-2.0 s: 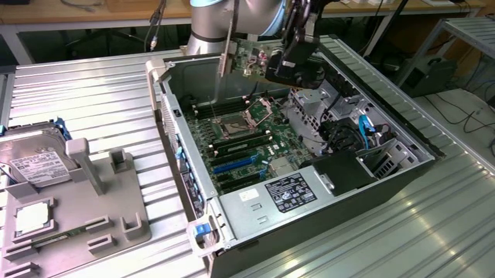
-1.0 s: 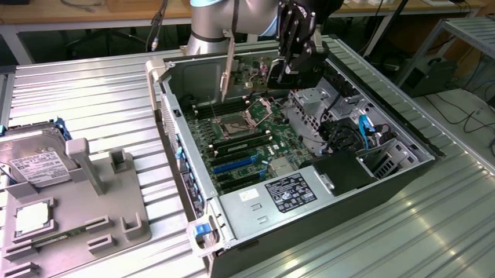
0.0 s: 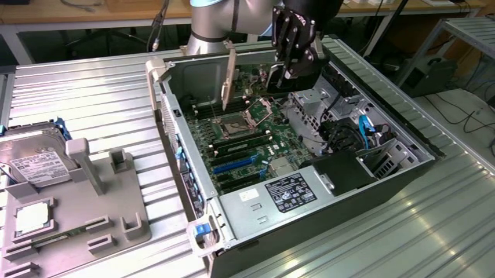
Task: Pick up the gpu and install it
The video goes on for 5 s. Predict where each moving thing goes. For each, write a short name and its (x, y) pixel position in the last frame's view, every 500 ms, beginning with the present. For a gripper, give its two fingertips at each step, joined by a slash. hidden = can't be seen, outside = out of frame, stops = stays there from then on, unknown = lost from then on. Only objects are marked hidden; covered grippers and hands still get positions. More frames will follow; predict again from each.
green graphics card: (272, 77) (272, 78) (272, 79) (272, 80) (272, 81) (272, 82) (272, 83) (271, 85) (270, 87) (269, 89) (266, 93)
gripper: (279, 77)/(283, 85) (278, 78)/(283, 85) (278, 78)/(283, 86) (278, 79)/(283, 86) (278, 80)/(283, 87) (278, 81)/(283, 89) (277, 82)/(283, 90) (277, 84)/(282, 91) (276, 85)/(281, 93) (274, 88)/(278, 96) (271, 92)/(276, 100)

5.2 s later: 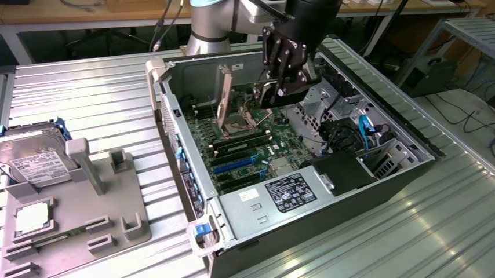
green graphics card: (265, 94) (264, 97) (263, 99) (262, 101) (262, 103) (261, 104) (261, 106) (260, 107) stops
gripper: (271, 93)/(276, 101) (270, 96)/(275, 103) (270, 97)/(274, 105) (269, 100)/(274, 107) (268, 101)/(273, 108) (268, 102)/(273, 109) (268, 103)/(272, 110) (267, 104)/(272, 112) stops

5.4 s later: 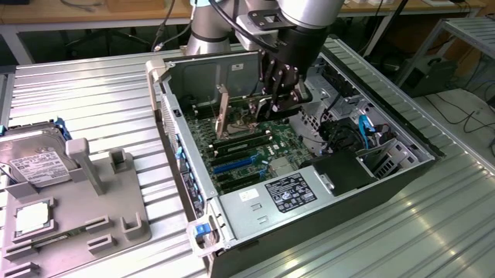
green graphics card: (259, 110) (259, 112) (258, 113) (258, 114) (258, 114) (257, 115) (256, 115) (255, 117) stops
gripper: (266, 108)/(271, 115) (266, 109)/(270, 116) (266, 110)/(270, 117) (265, 111)/(270, 118) (265, 112)/(269, 119) (265, 112)/(269, 120) (264, 113)/(269, 120) (263, 114)/(267, 121) stops

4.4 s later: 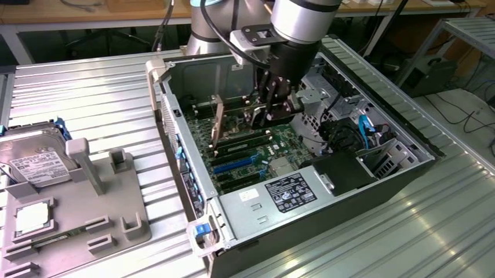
green graphics card: (253, 118) (252, 119) (252, 120) (251, 121) (251, 122) (251, 123) (251, 124) (250, 125) (250, 127) (249, 129) (248, 131)
gripper: (261, 115)/(266, 123) (261, 117)/(265, 124) (260, 118)/(264, 125) (259, 119)/(264, 126) (260, 119)/(264, 127) (260, 120)/(264, 127) (259, 121)/(263, 128) (259, 122)/(263, 129) (258, 125)/(262, 132) (258, 126)/(262, 134) (257, 129)/(261, 136)

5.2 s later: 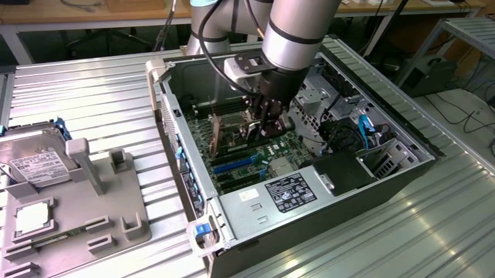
green graphics card: (247, 132) (246, 134) (244, 135) (242, 137) (241, 138) (241, 139) (240, 140) (239, 141) stops
gripper: (257, 130)/(260, 137) (255, 131)/(259, 138) (251, 133)/(255, 140) (251, 135)/(255, 143) (250, 137)/(254, 144) (250, 137)/(253, 145) (249, 139)/(253, 146) (248, 140)/(251, 147) stops

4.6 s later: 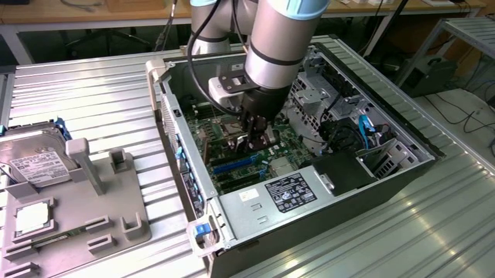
green graphics card: (237, 142) (236, 143) (235, 144) (233, 144) (233, 145) (232, 146) (232, 146) stops
gripper: (246, 142)/(249, 149) (244, 142)/(248, 150) (244, 143)/(247, 151) (242, 145)/(246, 152) (242, 145)/(245, 153) (241, 146)/(244, 154) (240, 147)/(244, 154) (239, 148)/(243, 155) stops

